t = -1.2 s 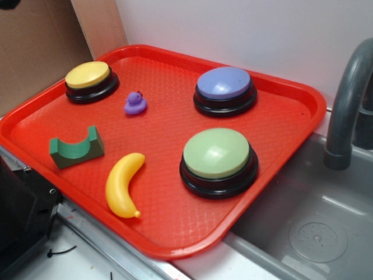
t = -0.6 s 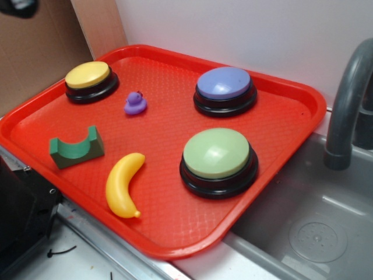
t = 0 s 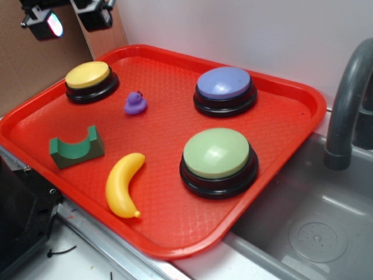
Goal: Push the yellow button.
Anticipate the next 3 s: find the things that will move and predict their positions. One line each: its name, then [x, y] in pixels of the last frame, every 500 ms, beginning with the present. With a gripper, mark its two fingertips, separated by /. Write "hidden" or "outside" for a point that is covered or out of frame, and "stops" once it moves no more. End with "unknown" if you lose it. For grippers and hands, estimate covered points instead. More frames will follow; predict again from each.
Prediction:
robot's right gripper: [60, 39]/[100, 31] [68, 67]/[106, 61] [73, 80]/[109, 77] [72, 78]/[109, 79] [65, 59]/[102, 61] [60, 48]/[98, 52] [58, 42]/[97, 46]

